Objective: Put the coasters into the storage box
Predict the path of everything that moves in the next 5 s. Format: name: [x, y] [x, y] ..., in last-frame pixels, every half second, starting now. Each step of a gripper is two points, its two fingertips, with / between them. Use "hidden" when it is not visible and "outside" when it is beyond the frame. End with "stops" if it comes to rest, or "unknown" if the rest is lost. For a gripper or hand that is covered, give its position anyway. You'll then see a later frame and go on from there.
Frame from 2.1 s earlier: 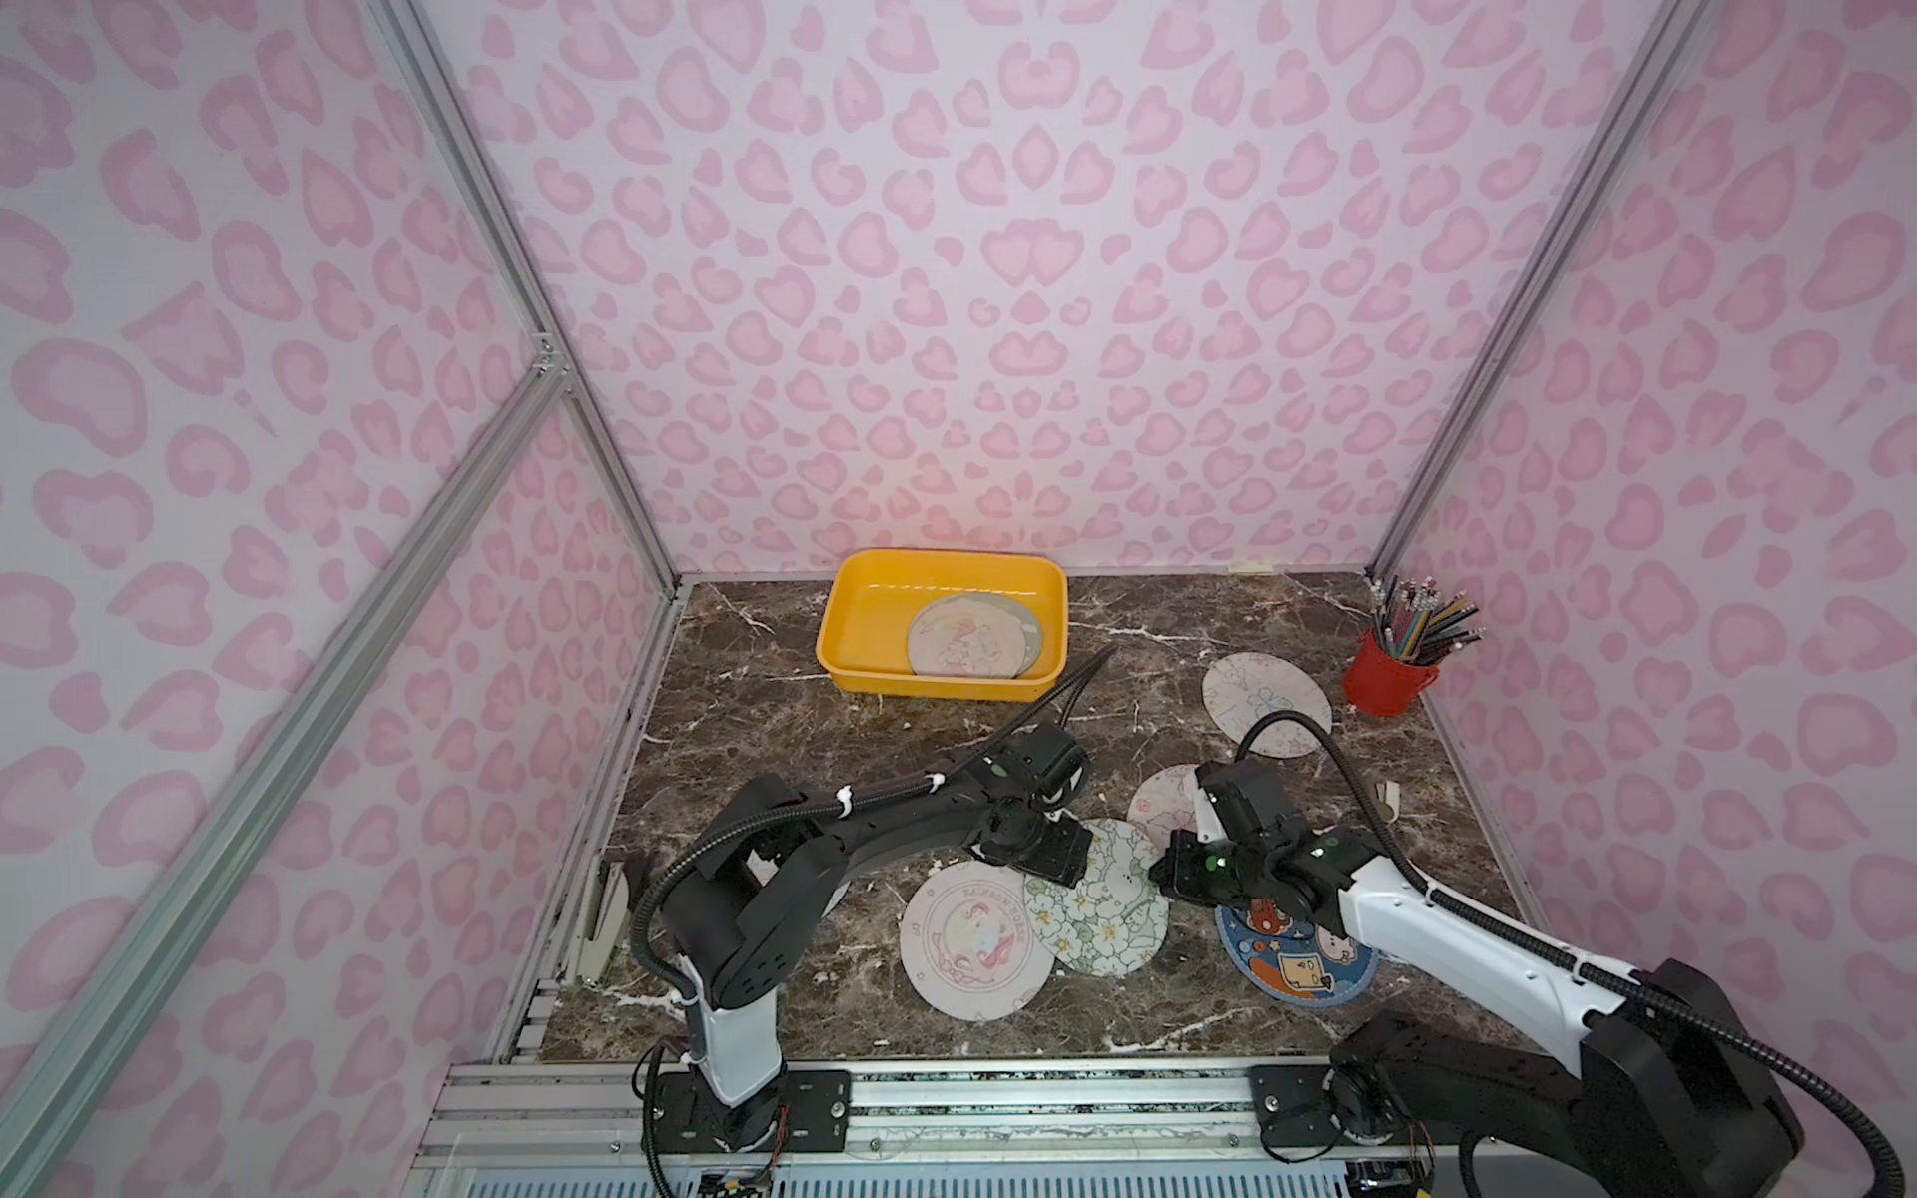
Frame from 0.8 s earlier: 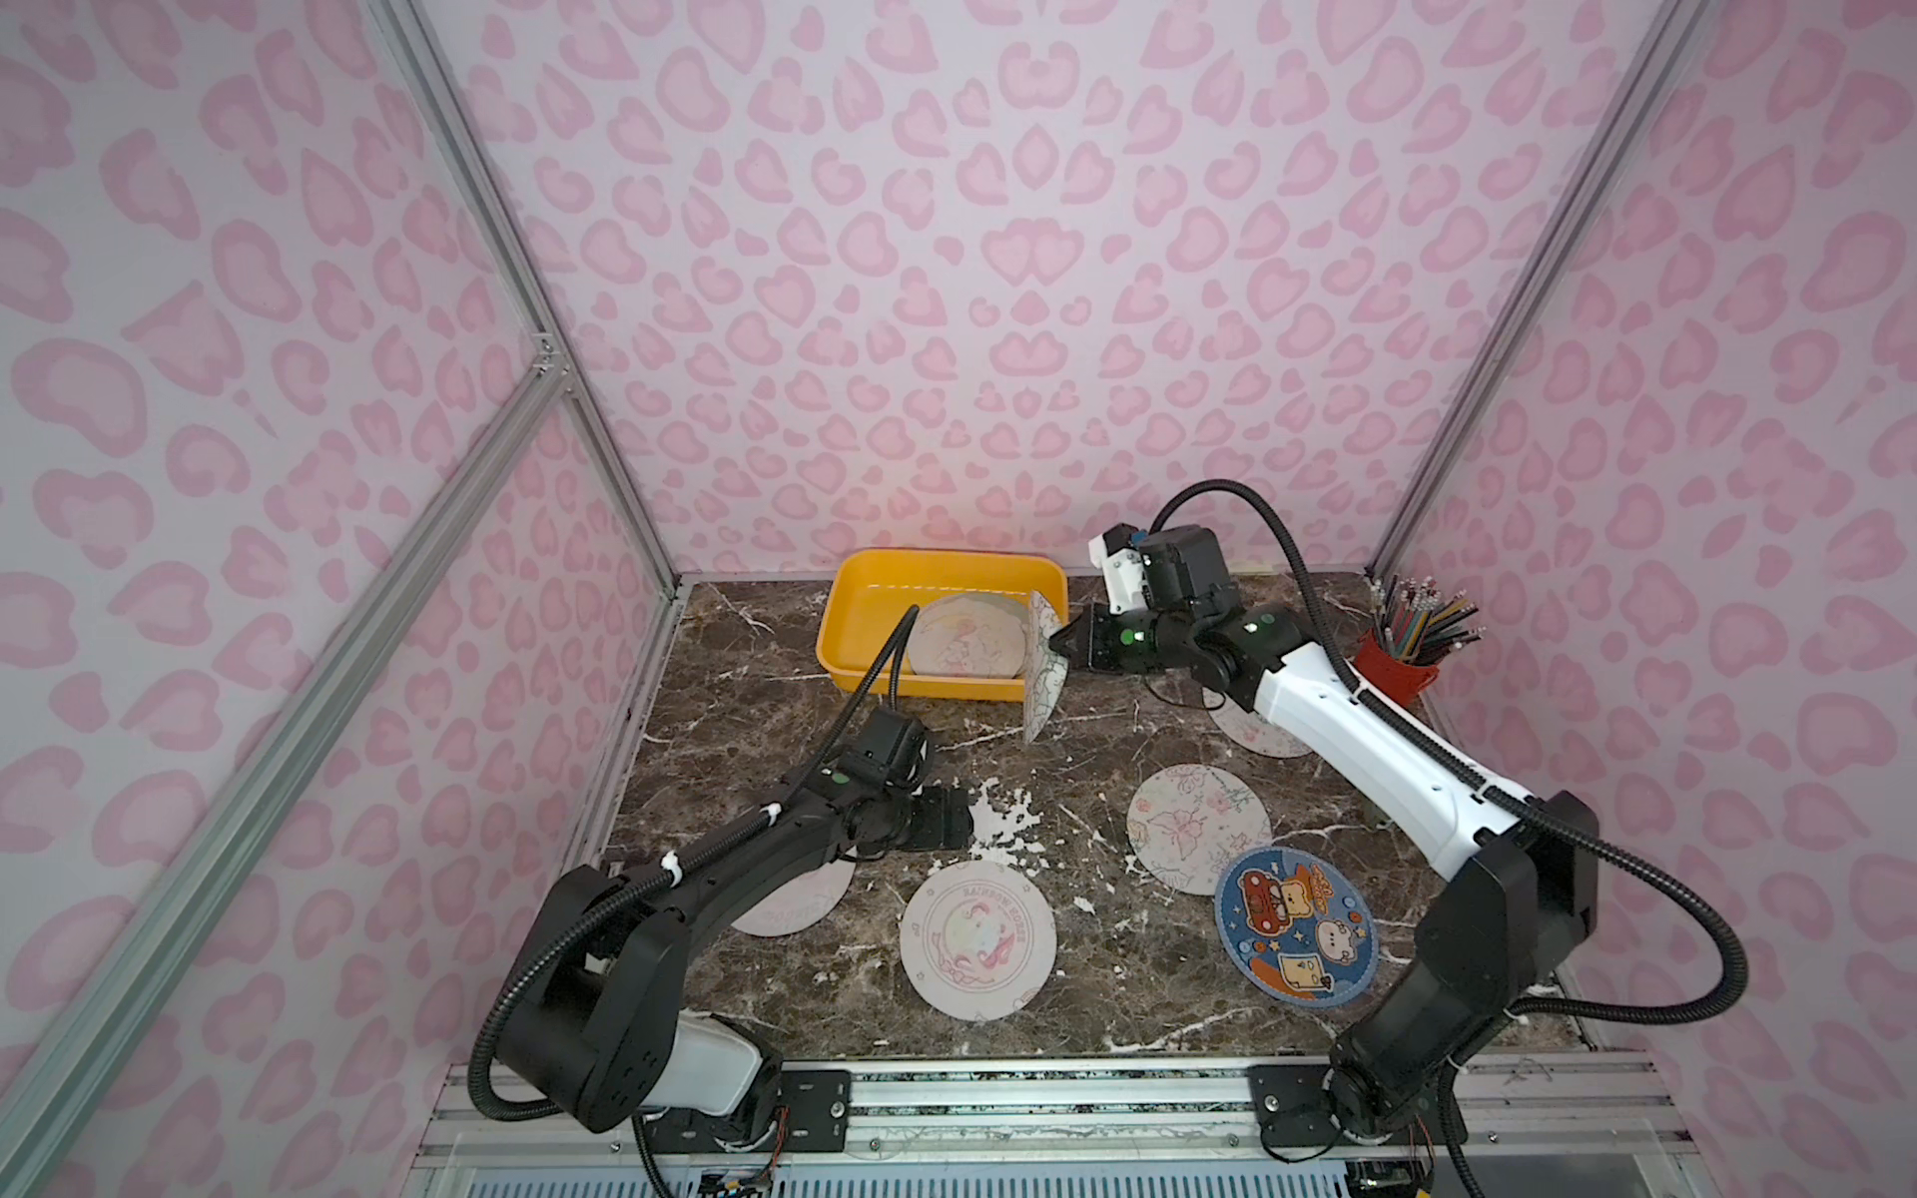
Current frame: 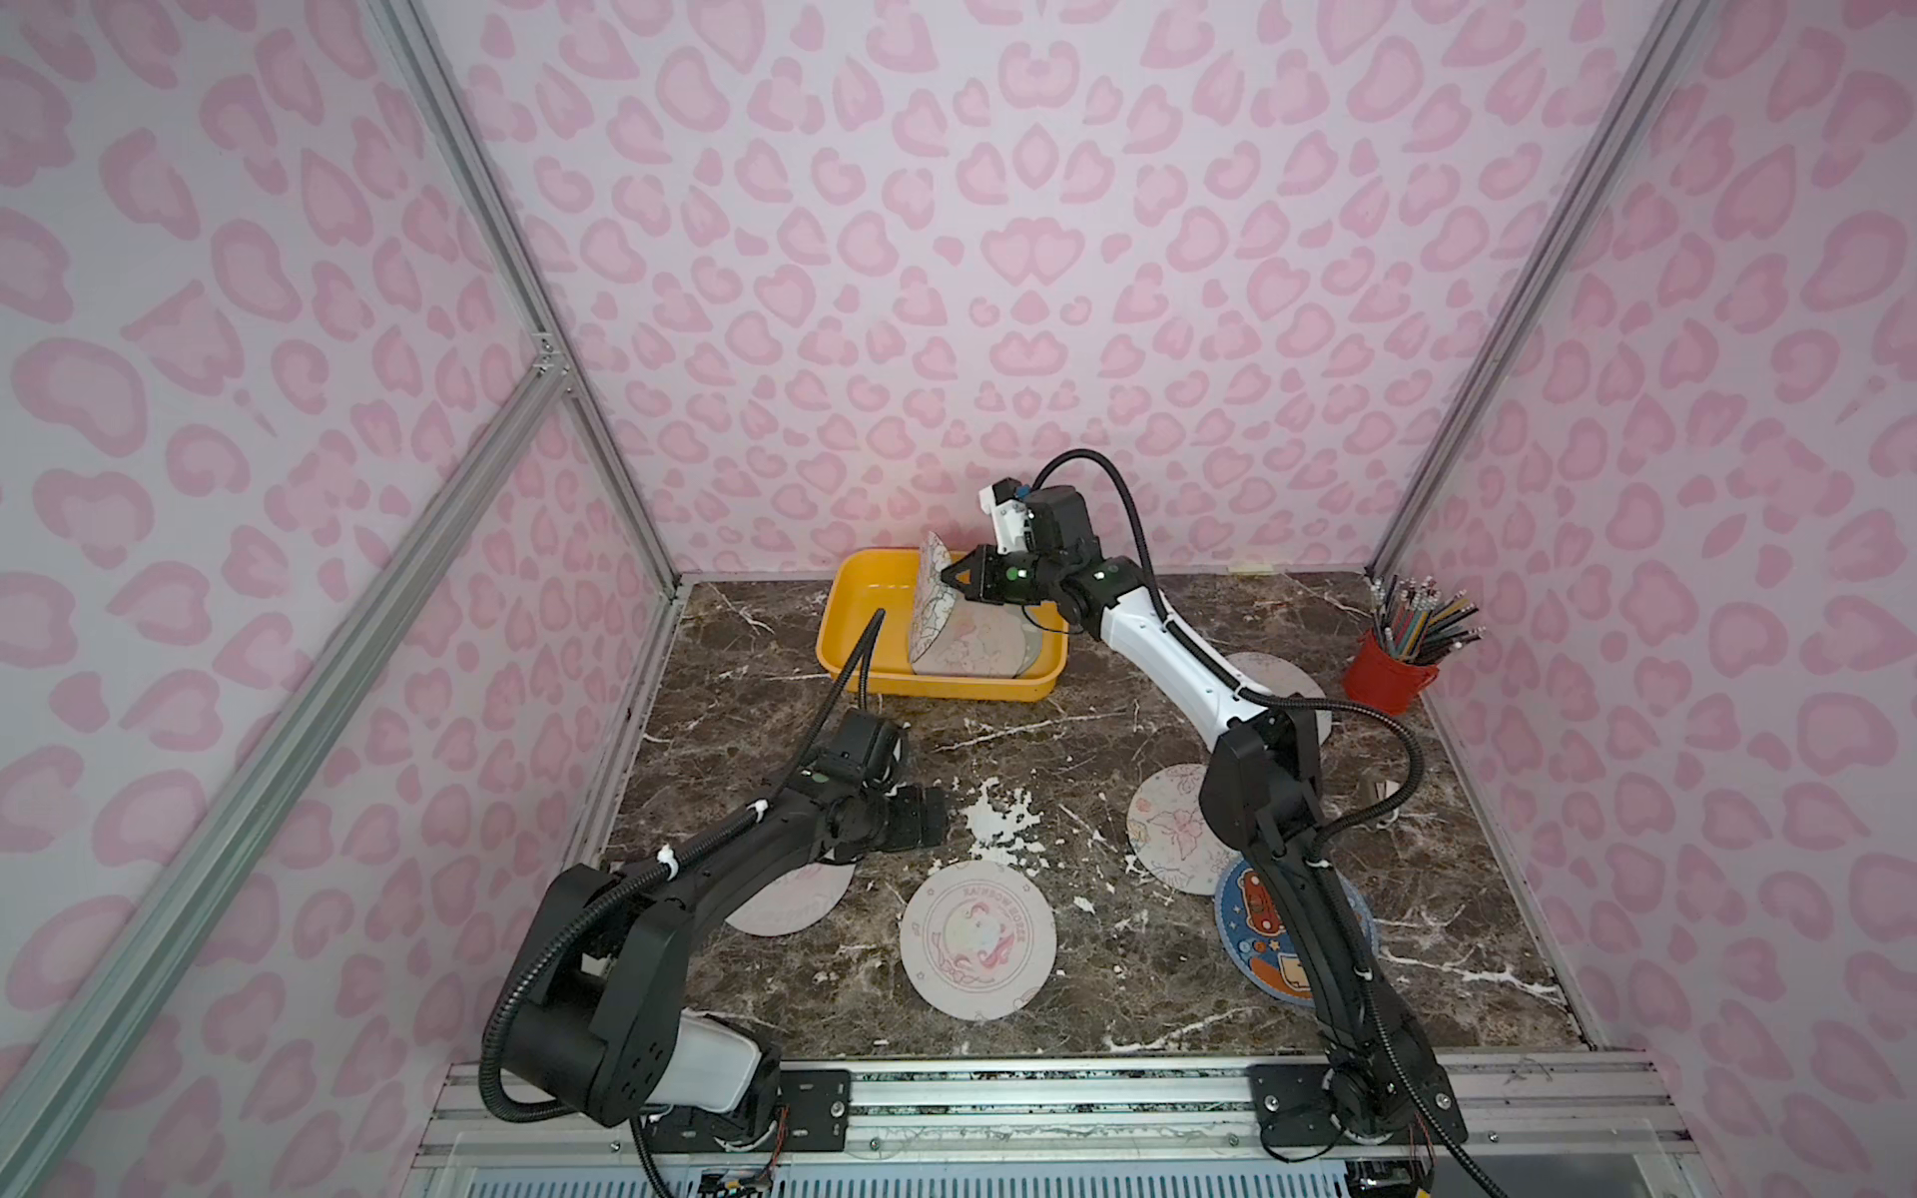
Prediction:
green floral coaster: [935, 596] [940, 612] [952, 624] [964, 635] stops
robot's left gripper: [880, 837]/[947, 826] [879, 839]/[946, 827] [872, 838]/[940, 826] [870, 900]/[942, 889] [873, 941]/[938, 929] [889, 942]/[946, 932] [894, 942]/[944, 935] [895, 942]/[944, 935] [899, 942]/[946, 936] [902, 940]/[949, 935] [918, 937]/[954, 932]
robot's right gripper: [943, 574]/[944, 574] [986, 605]/[987, 606] [988, 602]/[1021, 607] [1001, 688]/[1046, 688] [1014, 839]/[1060, 832] [1030, 915]/[1077, 905] [1018, 923]/[1061, 916] [1016, 925]/[1056, 917] stops

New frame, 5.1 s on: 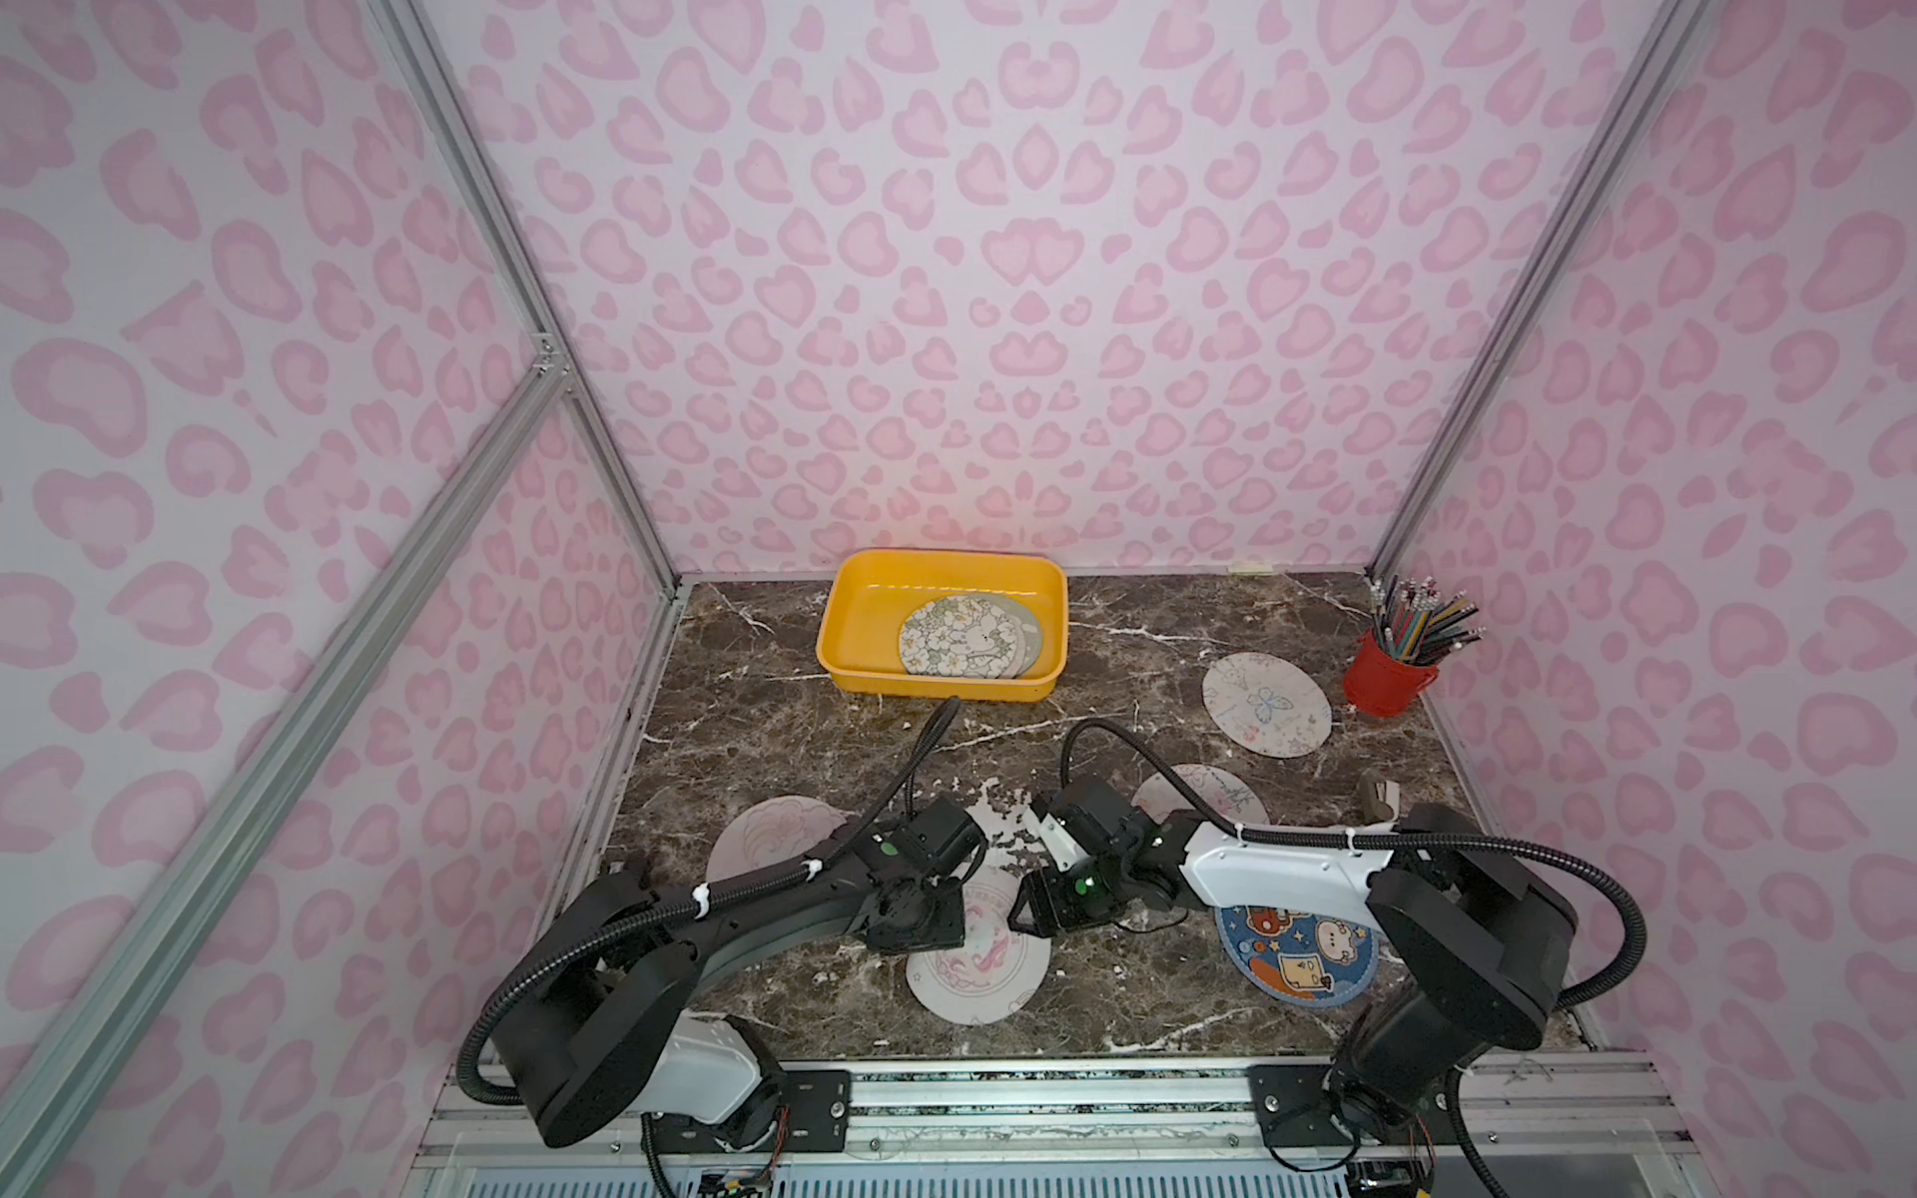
pale pink illustrated coaster: [977, 943] [970, 943] [972, 943] [975, 940] [966, 922] [966, 827] [988, 727] [1009, 626] [964, 623] [949, 635] [949, 635]
robot's left gripper: [916, 938]/[955, 933] [884, 944]/[933, 937] [898, 943]/[933, 936] [921, 933]/[935, 930] [926, 909]/[929, 908] [948, 795]/[952, 795] [975, 684]/[979, 684] [998, 607]/[1001, 606] [946, 604]/[949, 603] [890, 625]/[932, 616] [888, 647]/[943, 634]
robot's right gripper: [1011, 926]/[1046, 919] [1017, 927]/[1054, 920] [1014, 929]/[1049, 923] [1013, 928]/[1047, 923] [1031, 911]/[1070, 908] [1045, 883]/[1084, 882] [1045, 860]/[1084, 860] [1055, 845]/[1094, 849] [1048, 838]/[1087, 843] [1049, 839]/[1090, 844] [1093, 806]/[1141, 814]

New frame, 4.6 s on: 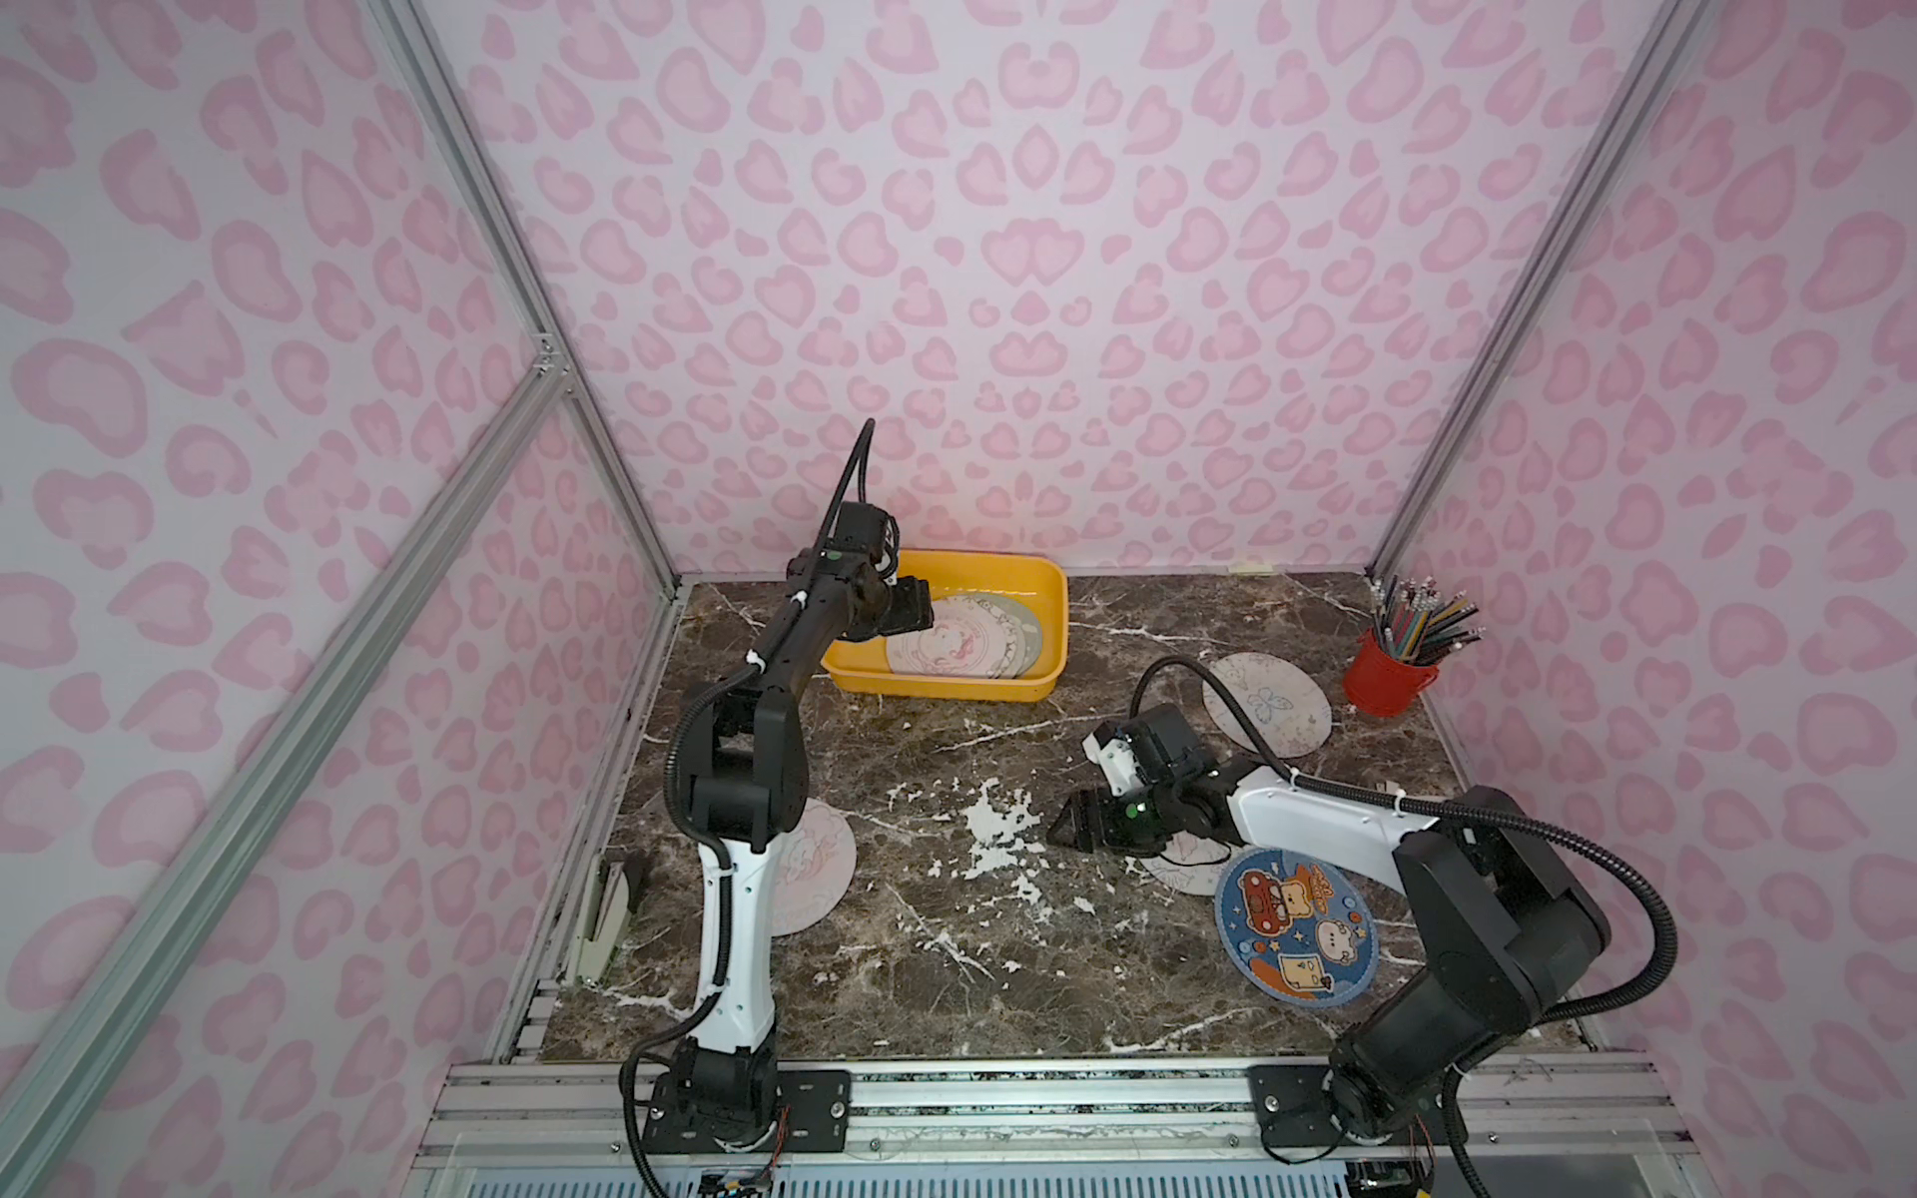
white coaster with pink flowers: [1198, 827] [1198, 827] [1198, 827] [1194, 829] [1168, 852] [1129, 890] [1124, 891] [1084, 898] [1045, 904] stops
robot's left gripper: [888, 625]/[933, 615] [889, 653]/[946, 641] [913, 717]/[977, 704] [937, 744]/[1002, 732] [936, 756]/[1001, 744] [949, 777]/[1015, 769] [976, 820]/[1043, 817] [958, 857]/[1027, 858] [935, 891]/[997, 894] [958, 887]/[1002, 889] [962, 888]/[1002, 888]
robot's right gripper: [1049, 837]/[1091, 842] [1105, 802]/[1156, 811] [1205, 785]/[1272, 809] [1221, 798]/[1286, 823] [1152, 793]/[1213, 813] [1107, 797]/[1168, 813] [1145, 855]/[1212, 870] [1097, 882]/[1160, 890] [1063, 890]/[1121, 894] [1076, 894]/[1125, 897] [1067, 897]/[1109, 899]

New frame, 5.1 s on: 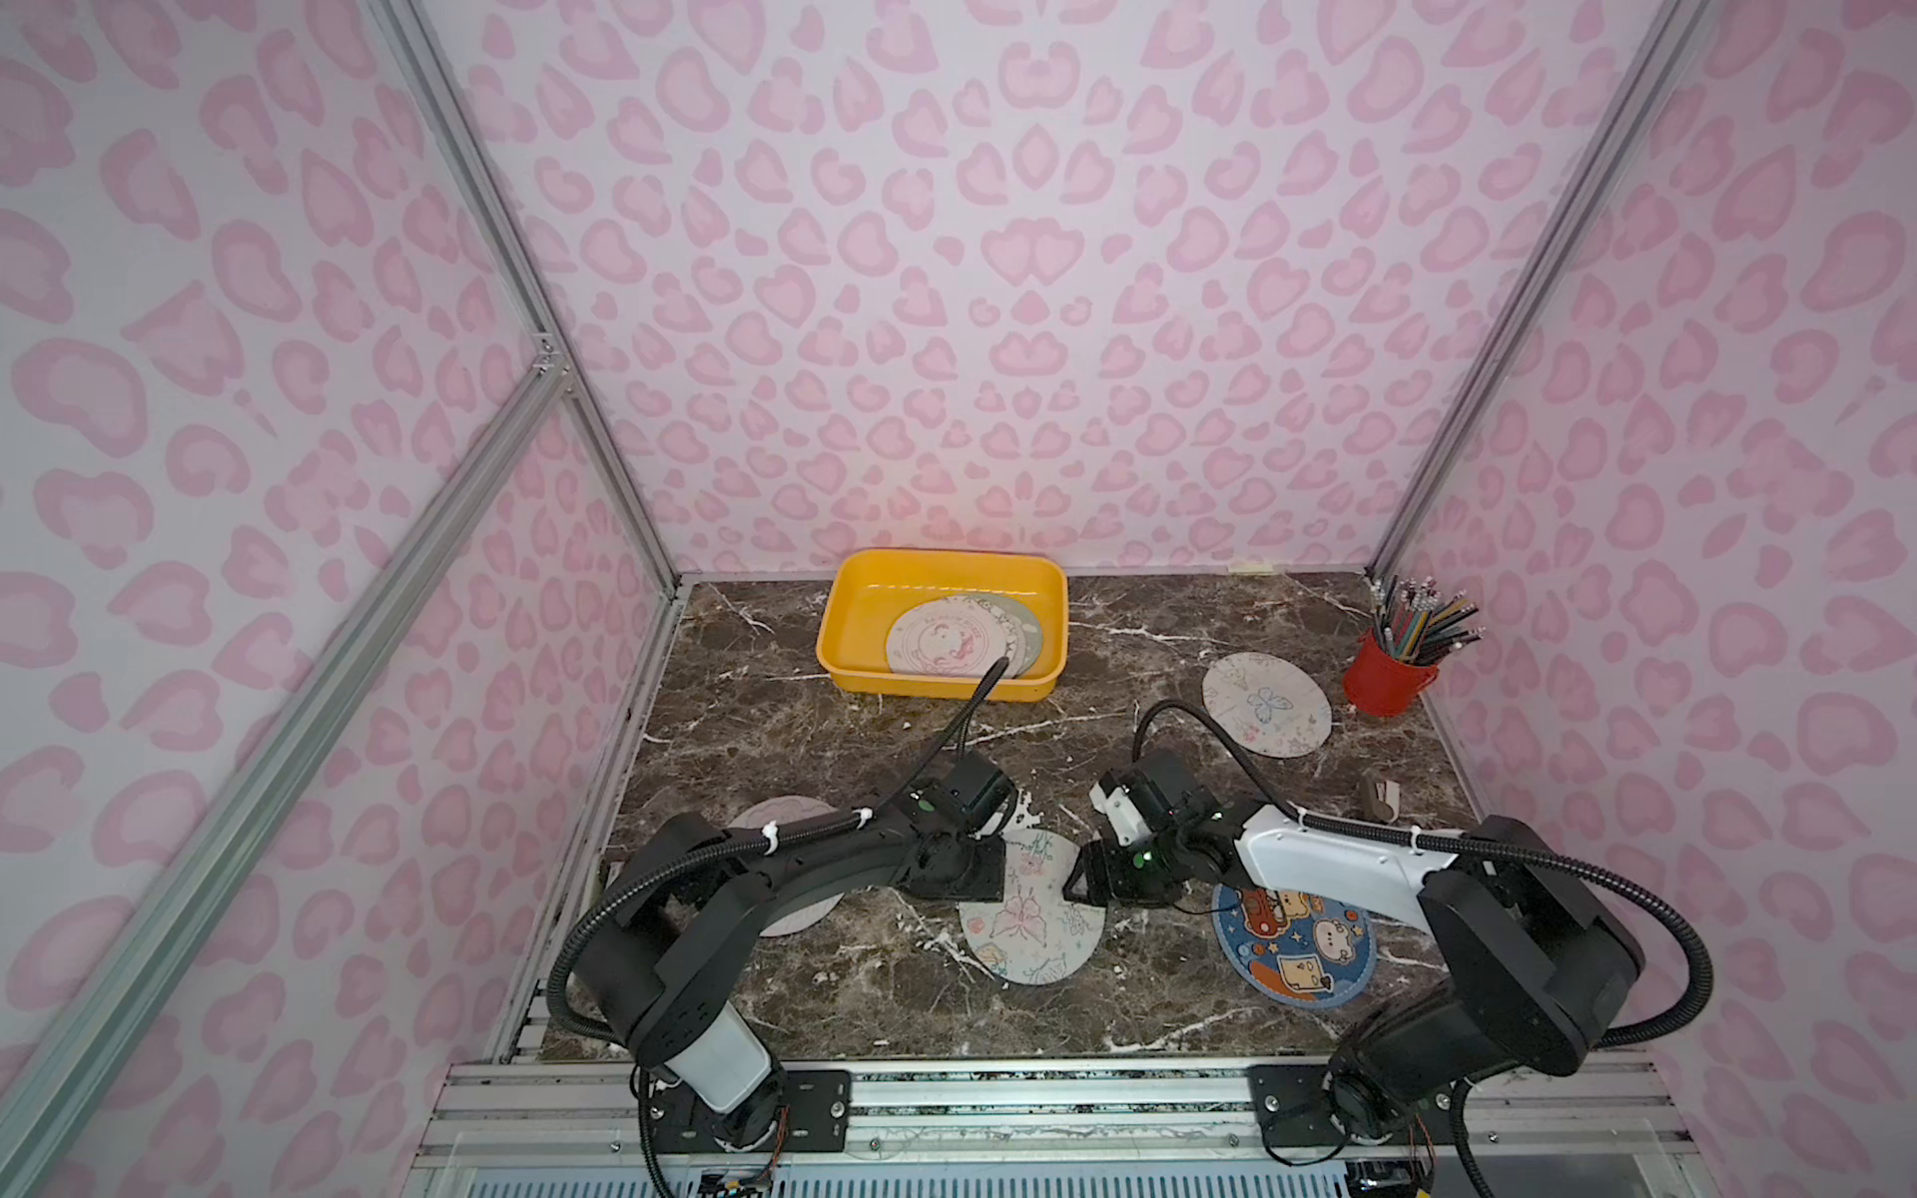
white coaster with pink flowers: [1030, 904] [1030, 904] [1033, 910] [1026, 873] [1008, 749] [962, 647] [914, 602] [943, 623] [958, 635] stops
robot's left gripper: [963, 888]/[1002, 888] [964, 889]/[1001, 889] [961, 898]/[999, 897] [939, 878]/[999, 875] [889, 862]/[960, 848] stops
robot's right gripper: [1068, 898]/[1107, 900] [1070, 898]/[1103, 900] [1088, 904]/[1094, 905] [1076, 867]/[1078, 867] [1034, 746]/[1036, 746] [973, 646]/[974, 646] [925, 598]/[926, 598] [975, 613]/[976, 613] [998, 612]/[1024, 618] [1039, 626]/[1082, 634] [1184, 661]/[1251, 678]

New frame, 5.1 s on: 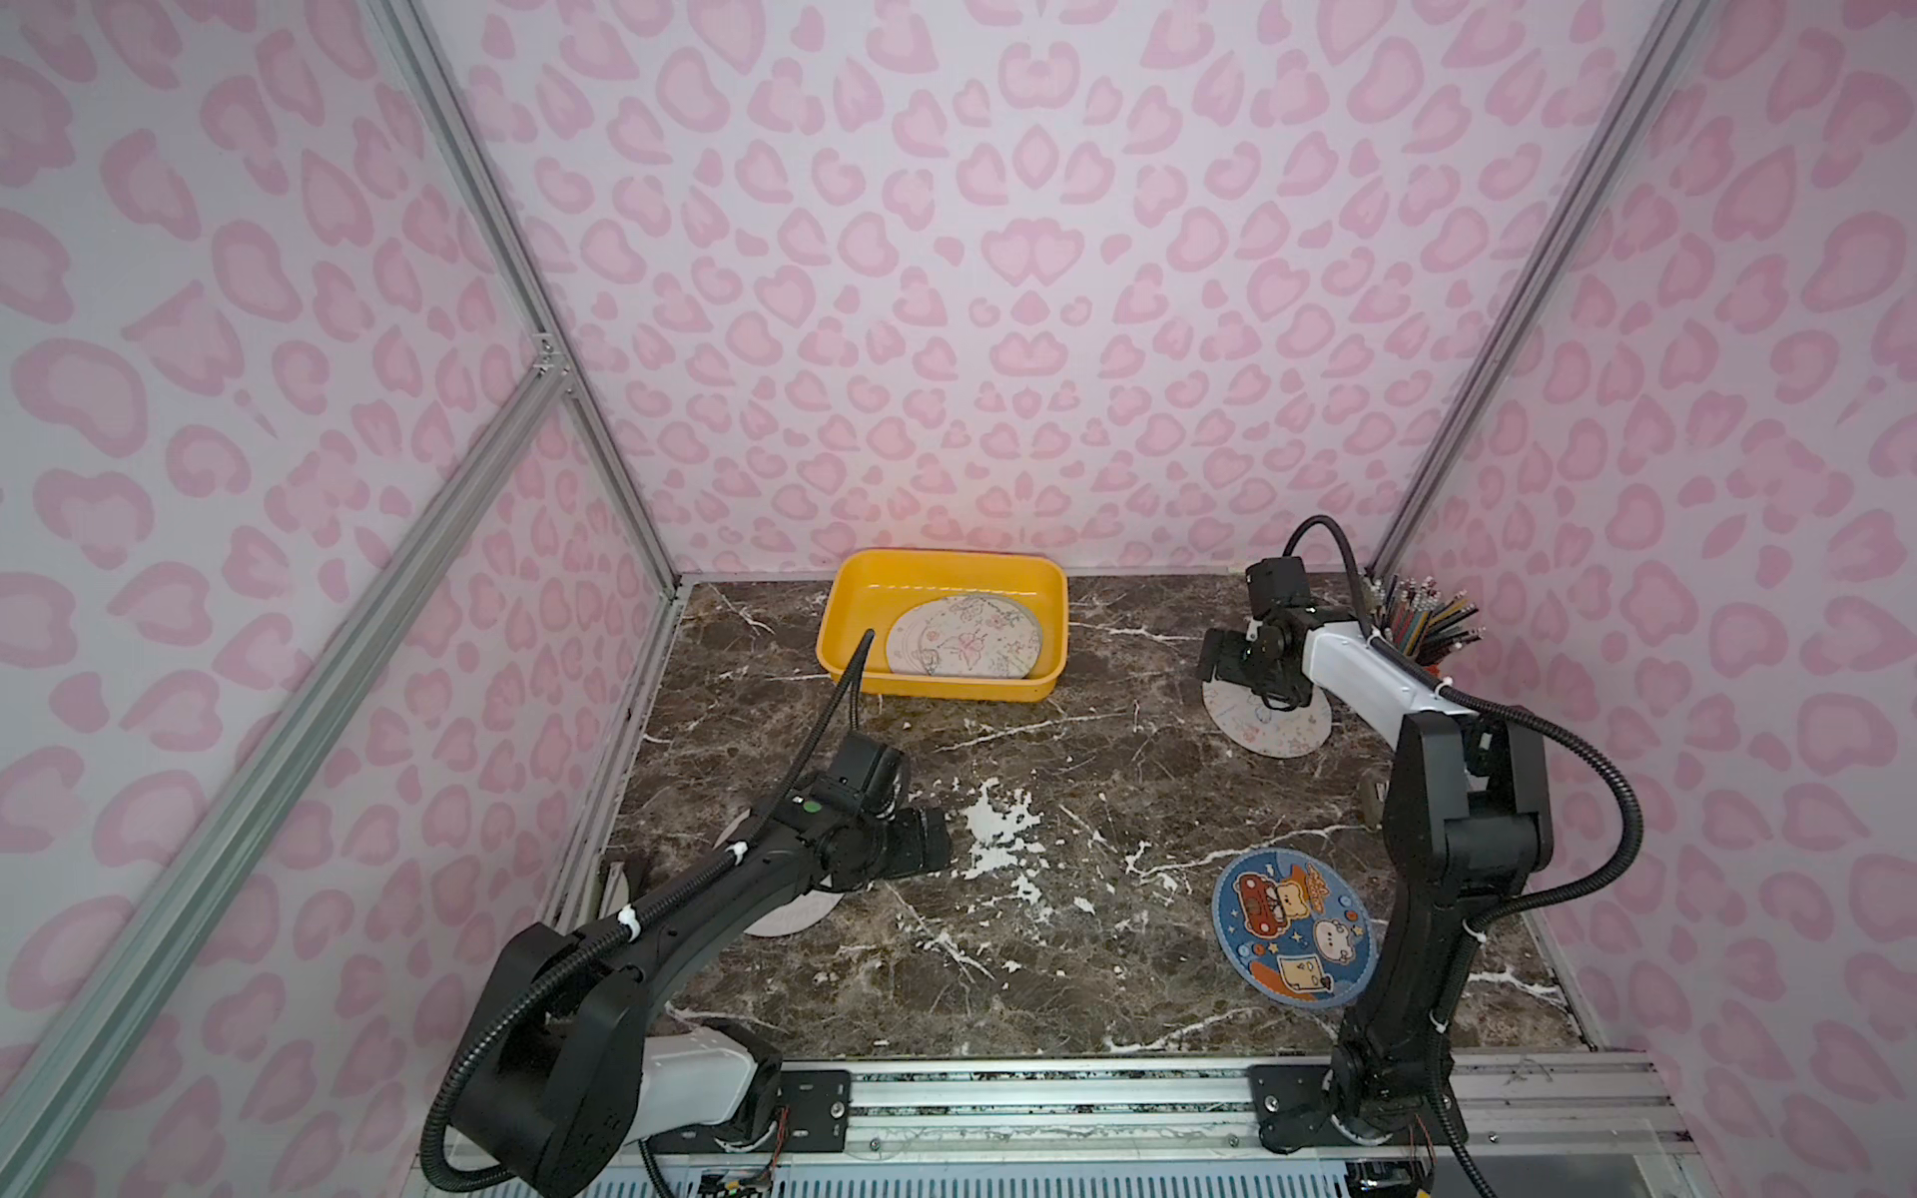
white coaster with blue motif: [1267, 704] [1267, 704] [1267, 704] [1262, 701] [1207, 717] [1119, 757] [1051, 797] [1045, 800] [1015, 815] stops
robot's left gripper: [879, 865]/[950, 848] [884, 862]/[954, 845] [887, 858]/[957, 842] [889, 851]/[959, 835] [892, 849]/[961, 833] [894, 848]/[963, 832] [896, 845]/[965, 828] [907, 832]/[975, 816] [910, 836]/[972, 824] [929, 823]/[973, 817] [940, 813]/[975, 808]
robot's right gripper: [1206, 668]/[1274, 686] [1275, 695]/[1344, 720] [1282, 693]/[1346, 722] [1262, 672]/[1323, 697] [1208, 685]/[1268, 701] [1110, 734]/[1168, 735] [1068, 787]/[1128, 787] [1048, 785]/[1100, 779] [1043, 808]/[1087, 804] stops

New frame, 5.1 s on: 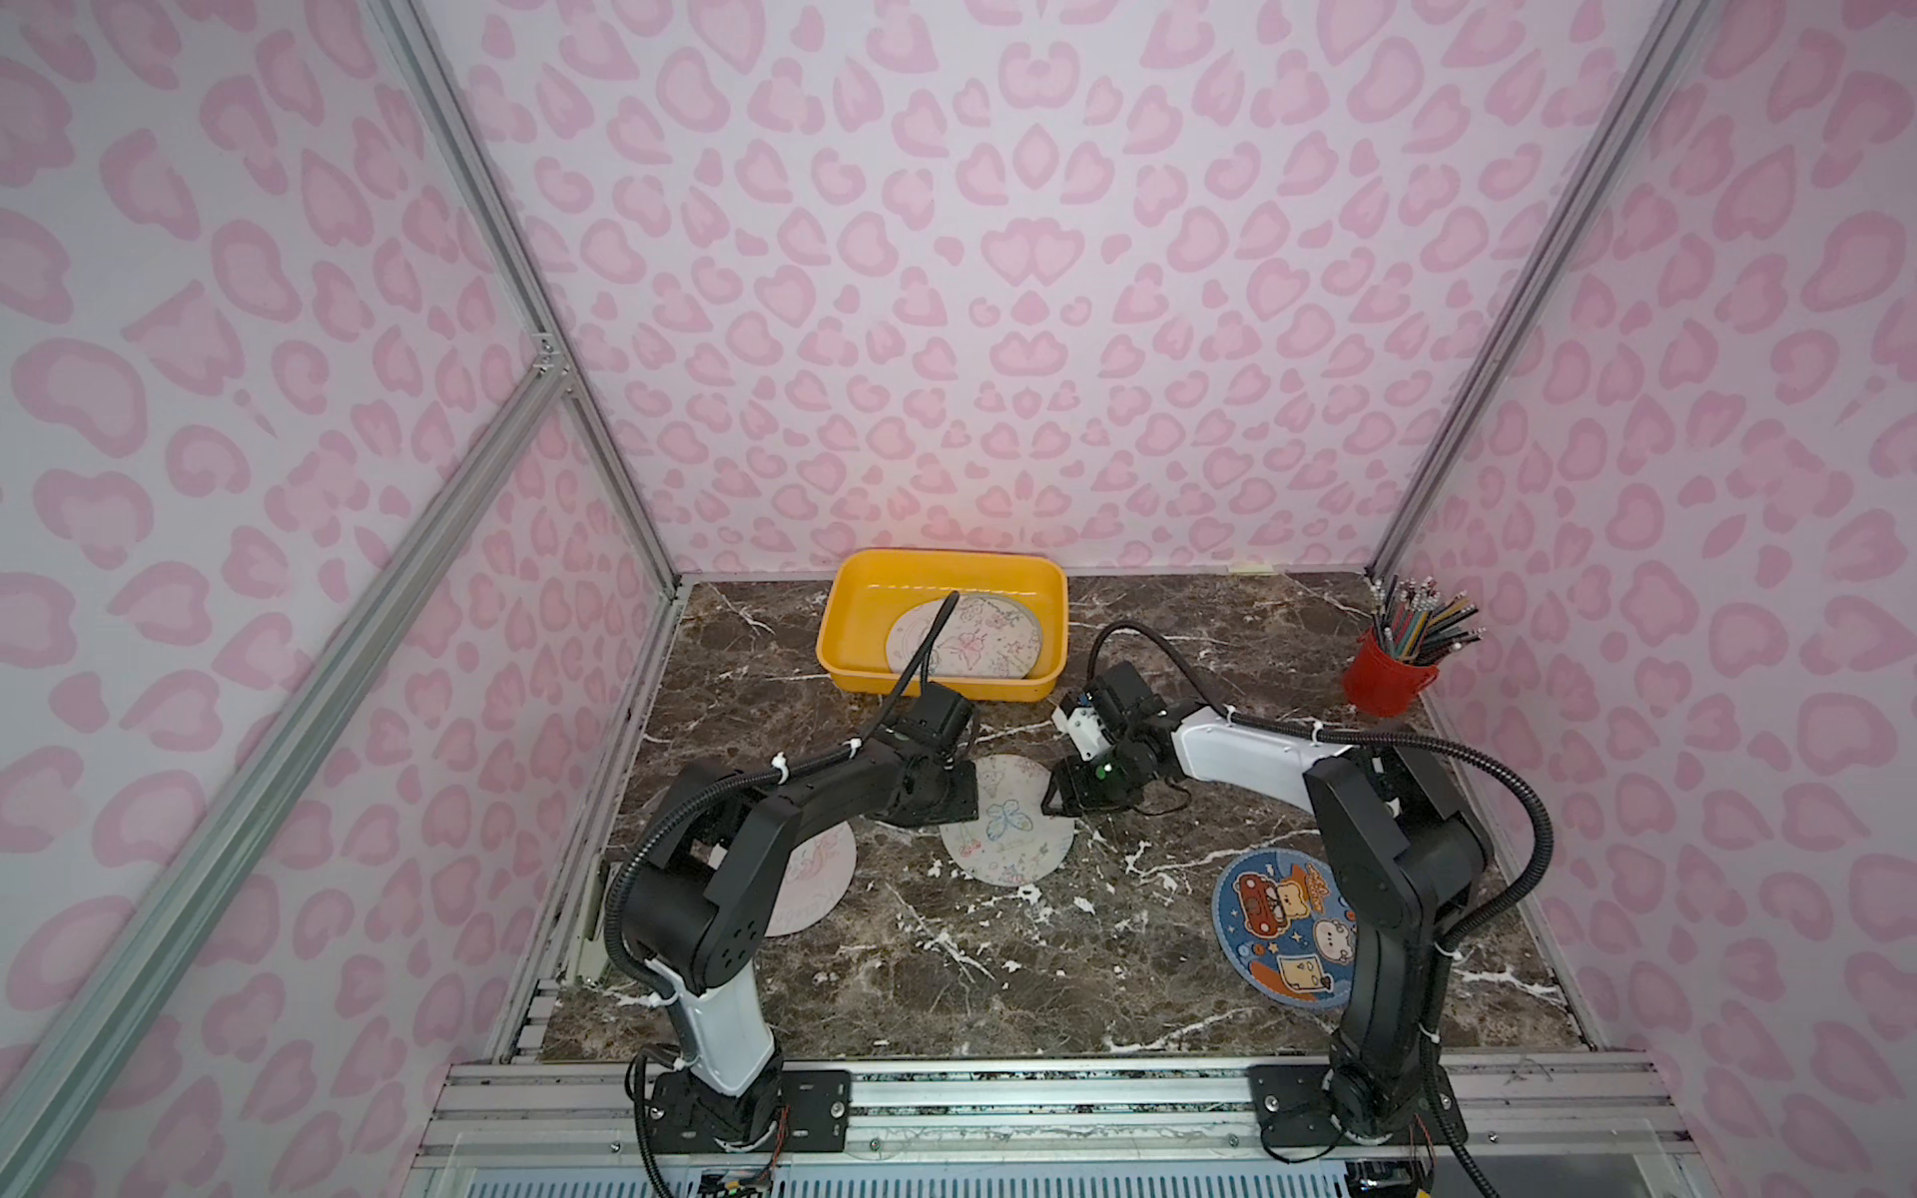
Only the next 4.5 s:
white coaster with blue motif: [1006, 818] [1004, 817] [1002, 816] [1000, 815] [1000, 722] [1012, 646] [1003, 616] [976, 628] stops
robot's left gripper: [940, 813]/[975, 809] [948, 809]/[977, 805] [961, 812]/[966, 812] [965, 791]/[968, 791] [984, 701]/[987, 701] [1002, 618]/[1005, 618] [989, 598]/[992, 598] [939, 610]/[945, 609] [895, 616]/[938, 611] [897, 651]/[953, 640]
robot's right gripper: [1045, 812]/[1073, 810] [1043, 813]/[1070, 811] [1043, 812]/[1070, 810] [1061, 810]/[1098, 812] [1072, 813]/[1110, 817] [1086, 814]/[1125, 819] [1094, 812]/[1134, 819] [1097, 809]/[1138, 817] [1110, 797]/[1155, 807] [1207, 816]/[1276, 853]

